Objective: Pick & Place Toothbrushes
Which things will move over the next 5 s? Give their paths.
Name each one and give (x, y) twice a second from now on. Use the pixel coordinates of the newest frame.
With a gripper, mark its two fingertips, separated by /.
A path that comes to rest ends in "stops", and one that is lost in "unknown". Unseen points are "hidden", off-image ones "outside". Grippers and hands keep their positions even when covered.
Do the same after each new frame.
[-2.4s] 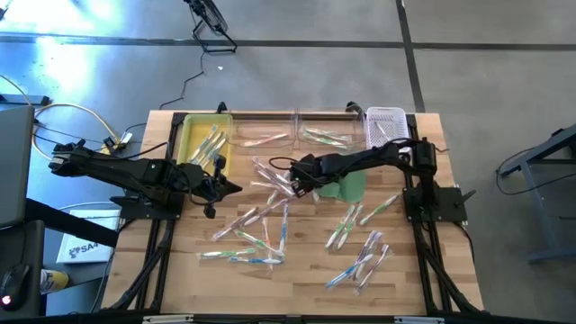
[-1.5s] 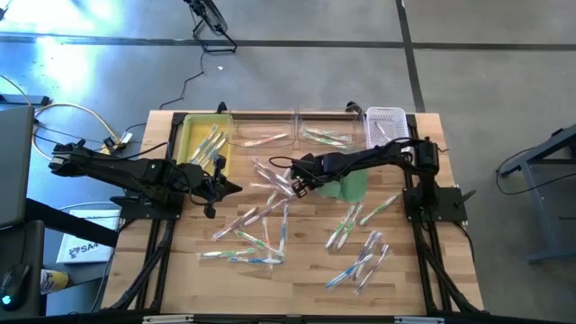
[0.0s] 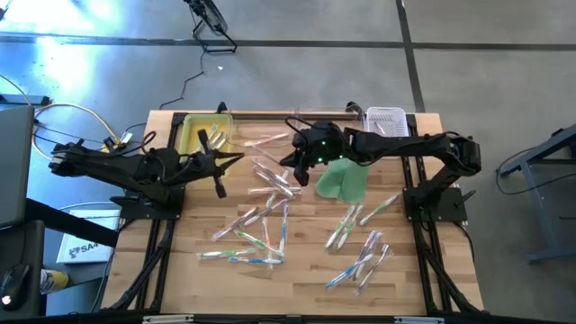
wrapped red toothbrush: (274, 157) (271, 160) (269, 162) (267, 161) (266, 158) (266, 159) (267, 161) (268, 162) (268, 163) (263, 160) (254, 141)
robot's left gripper: (245, 153)/(245, 153) (237, 143)/(237, 143) (244, 146)/(244, 146) (247, 149)/(247, 149) (246, 142)/(245, 153) (256, 149)/(255, 163) (266, 157)/(265, 172) (269, 156)/(268, 165) (269, 160)/(269, 161) (269, 162)/(269, 163) (266, 140)/(266, 141)
robot's right gripper: (282, 163)/(282, 163) (280, 160)/(280, 160) (276, 166)/(276, 166) (275, 163)/(275, 162) (274, 159)/(274, 158) (274, 161)/(274, 161) (274, 162)/(274, 162) (274, 162)/(274, 161) (274, 162)/(274, 162) (280, 170)/(282, 162) (316, 177)/(318, 168)

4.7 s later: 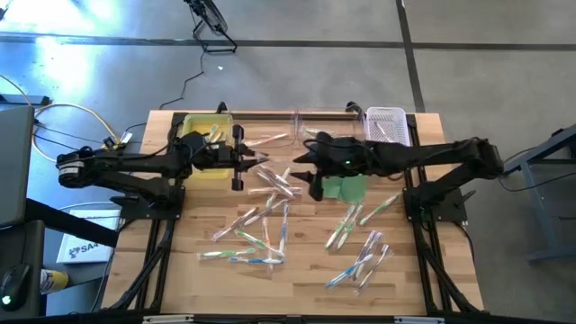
wrapped red toothbrush: (260, 157) (249, 130) (249, 126) (253, 130) (256, 134) (259, 139) stops
robot's left gripper: (269, 156)/(269, 158) (263, 129)/(263, 130) (260, 122)/(260, 123) (259, 129)/(259, 130) (260, 128)/(260, 134) (259, 126)/(260, 136) (258, 125)/(259, 135) (272, 131)/(272, 141) (271, 141)/(270, 153) (252, 147)/(252, 160) (243, 154)/(243, 167)
robot's right gripper: (292, 173)/(295, 161) (321, 185)/(321, 183) (316, 202)/(316, 202) (313, 214)/(313, 214) (313, 216)/(313, 216) (313, 216)/(313, 215) (312, 213)/(312, 213) (311, 211)/(311, 211) (311, 211)/(311, 211) (309, 208)/(309, 208) (313, 206)/(313, 206)

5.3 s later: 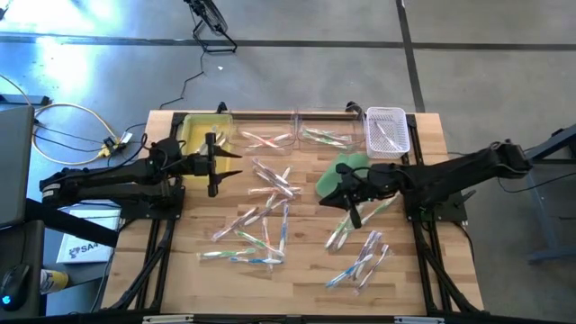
robot's left gripper: (242, 157)/(243, 170) (243, 159)/(243, 172) (244, 177)/(243, 190) (240, 199)/(237, 212) (240, 203)/(236, 215) (239, 208)/(234, 220) (244, 211)/(239, 223) (241, 219)/(237, 230) (228, 217)/(227, 228) (227, 219)/(227, 229) (232, 222)/(233, 232)

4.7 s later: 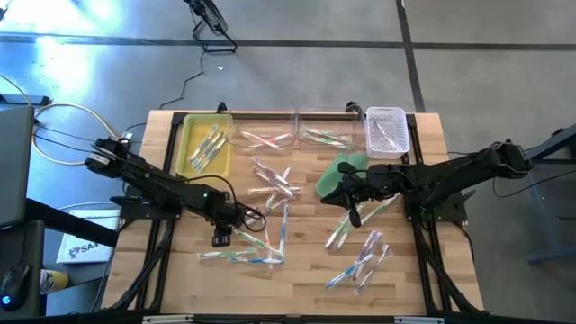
wrapped purple toothbrush: (235, 224) (235, 224) (235, 224) (236, 224) (238, 223) (237, 223) (237, 221) (244, 214) (269, 185) (291, 155) (300, 144)
robot's left gripper: (230, 220)/(230, 231) (231, 222)/(232, 233) (228, 221)/(228, 231) (229, 220)/(229, 224) (229, 219)/(229, 221) (229, 215)/(229, 216) (228, 215)/(228, 216) (236, 208)/(235, 209) (268, 177)/(267, 179) (290, 150)/(290, 152) (306, 143)/(305, 145)
robot's right gripper: (322, 201)/(322, 201) (322, 201)/(322, 201) (322, 201)/(322, 201) (322, 201)/(322, 201) (322, 201)/(322, 201) (322, 201)/(322, 201) (322, 202)/(322, 202) (323, 202)/(323, 202) (324, 201)/(324, 201) (333, 186)/(333, 186) (338, 158)/(338, 158)

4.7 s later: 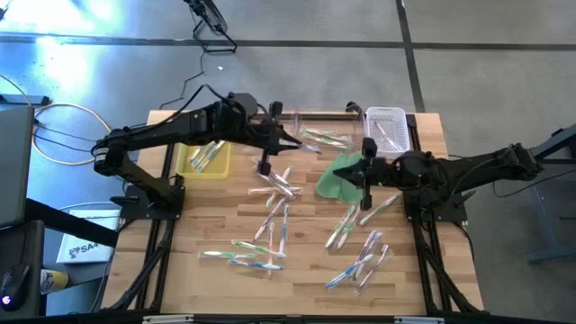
wrapped purple toothbrush: (299, 145) (301, 143) (307, 156) (315, 159) (316, 159) (326, 149) (342, 135) (365, 124) (380, 123) (380, 127) (381, 130)
robot's left gripper: (302, 145)/(301, 147) (307, 145)/(307, 147) (311, 155)/(311, 157) (317, 158)/(316, 160) (317, 157)/(316, 159) (318, 151)/(315, 160) (293, 122)/(291, 134) (278, 120)/(276, 131) (270, 121)/(270, 125) (271, 131)/(270, 132) (270, 131)/(270, 133)
robot's right gripper: (334, 172)/(334, 172) (331, 164)/(331, 161) (313, 163)/(318, 147) (312, 161)/(314, 153) (313, 157)/(313, 157) (313, 155)/(314, 154) (342, 129)/(342, 129) (361, 121)/(361, 120) (378, 120)/(379, 120) (379, 123)/(379, 123) (374, 126)/(382, 125)

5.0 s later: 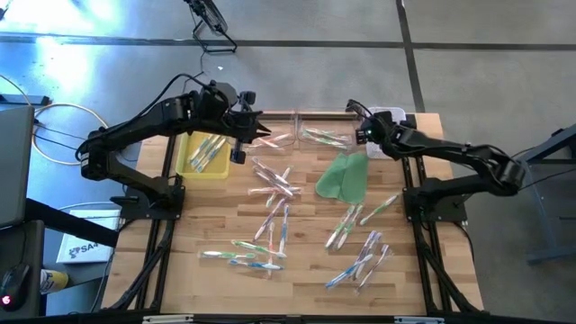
robot's left gripper: (270, 131)/(270, 133) (268, 128)/(268, 130) (262, 142)/(261, 144) (247, 164)/(247, 165) (246, 183)/(246, 185) (244, 196)/(244, 198) stops
robot's right gripper: (374, 126)/(382, 125) (361, 120)/(367, 118) (347, 138)/(347, 138) (328, 162)/(328, 162) (319, 181)/(319, 181) (322, 201)/(322, 201) (348, 215)/(348, 215) (369, 217)/(369, 217) (375, 218)/(375, 218) (364, 216)/(364, 216) (341, 221)/(341, 221)

